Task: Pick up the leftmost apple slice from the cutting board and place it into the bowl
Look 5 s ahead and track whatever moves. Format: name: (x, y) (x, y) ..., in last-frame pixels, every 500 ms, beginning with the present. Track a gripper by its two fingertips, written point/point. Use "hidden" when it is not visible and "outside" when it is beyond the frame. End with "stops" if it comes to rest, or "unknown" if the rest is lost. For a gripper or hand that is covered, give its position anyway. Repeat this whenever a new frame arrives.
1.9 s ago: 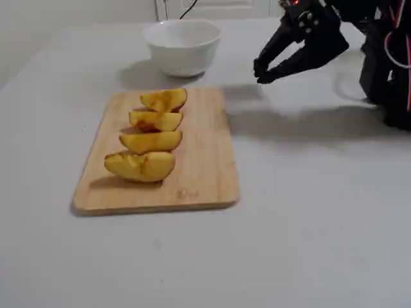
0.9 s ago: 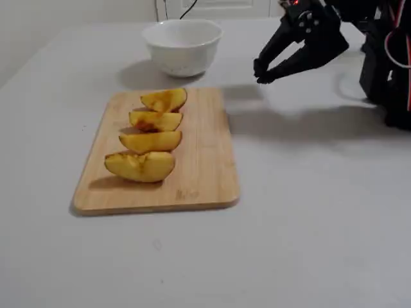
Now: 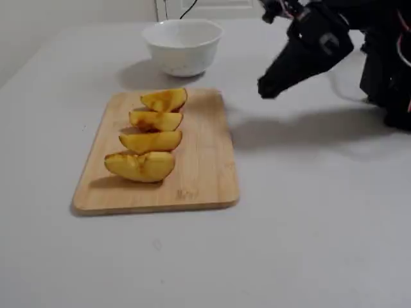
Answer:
apple slice: (140, 167) (140, 167) (140, 167) (140, 164) (141, 159) (150, 82) (158, 4) (189, 38) hidden hidden hidden
black robot gripper: (264, 97)/(260, 92) (244, 92)/(241, 86) (179, 146)/(180, 139) (150, 168)/(156, 153) (145, 180)/(149, 164) (156, 98)/(152, 87) (166, 15)/(155, 10) (178, 16)/(165, 7) outside outside outside

